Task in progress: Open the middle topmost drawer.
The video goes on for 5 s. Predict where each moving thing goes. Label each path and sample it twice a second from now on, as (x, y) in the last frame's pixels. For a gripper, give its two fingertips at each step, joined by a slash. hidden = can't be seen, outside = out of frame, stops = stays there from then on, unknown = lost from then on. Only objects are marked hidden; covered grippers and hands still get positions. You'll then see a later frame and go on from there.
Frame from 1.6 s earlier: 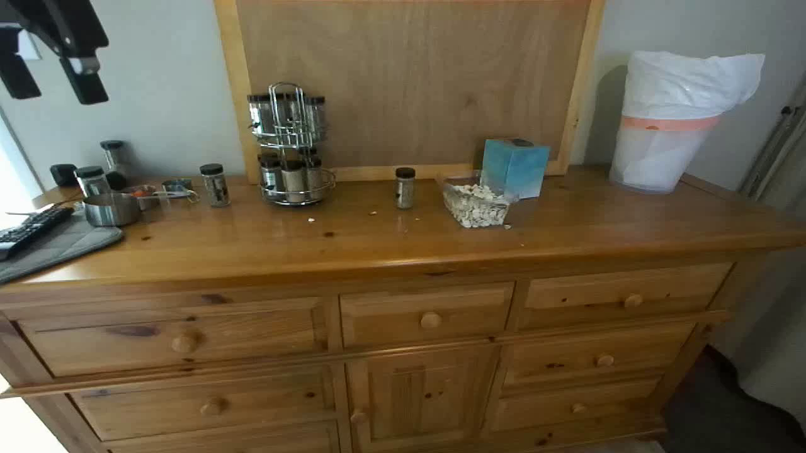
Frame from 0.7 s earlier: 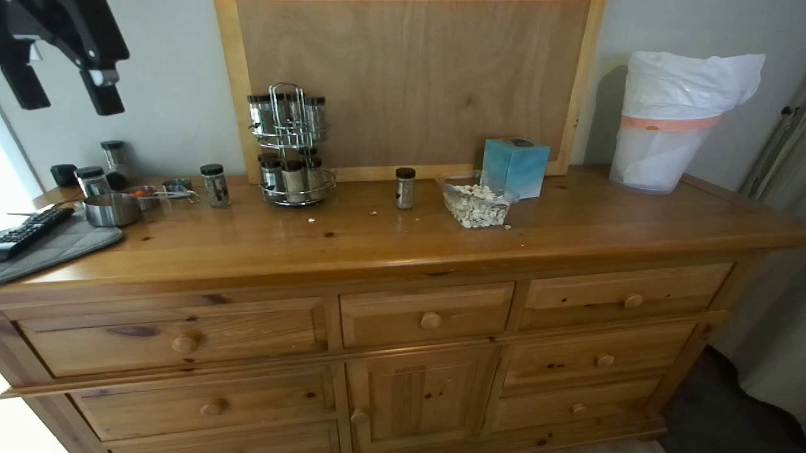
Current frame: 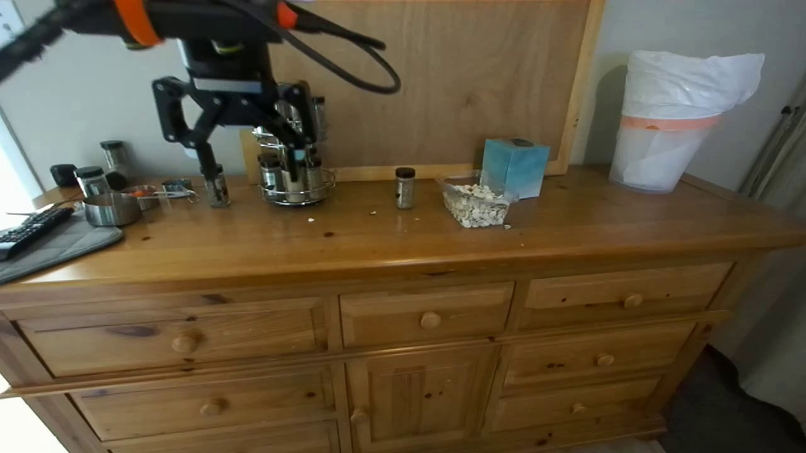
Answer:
gripper: (296, 178)/(220, 178) (377, 245)/(313, 252) (394, 287)/(333, 292) (395, 287)/(334, 293) (406, 322)/(350, 324) (448, 332)/(398, 338) (451, 316)/(408, 321) (456, 321)/(414, 325) (454, 320)/(413, 324) (449, 323)/(408, 325) (457, 322)/(419, 326)

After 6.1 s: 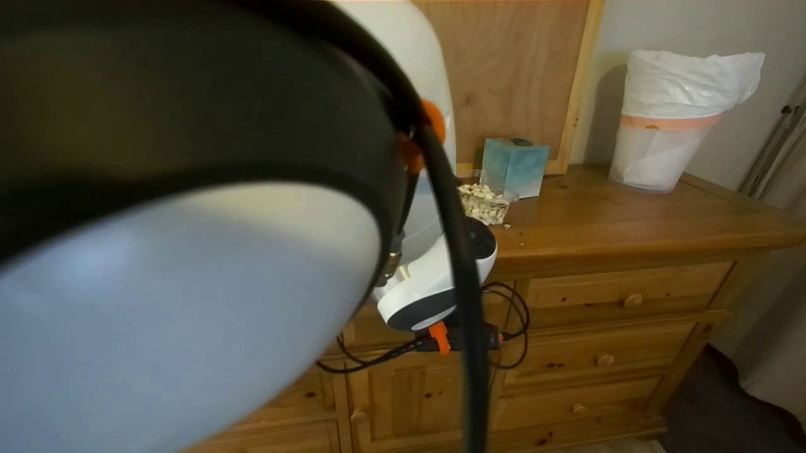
small wooden drawer with round knob: (427, 316) (429, 322) (436, 342) (441, 353) (445, 363) (450, 372) (452, 375) (452, 375) (452, 375) hidden hidden
gripper: (443, 323)/(422, 323) (445, 330)/(424, 332) (457, 362)/(434, 363) (470, 398)/(444, 400) (482, 430)/(454, 433) (483, 441)/(454, 443) (483, 451)/outside (483, 452)/outside outside outside outside

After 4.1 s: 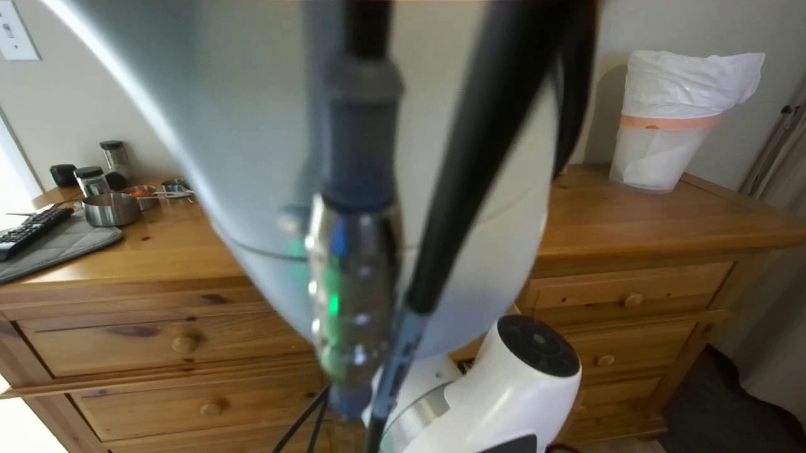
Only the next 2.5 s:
gripper: outside outside outside (515, 433)/(452, 427) (487, 316)/(428, 319) (490, 254)/(426, 257)

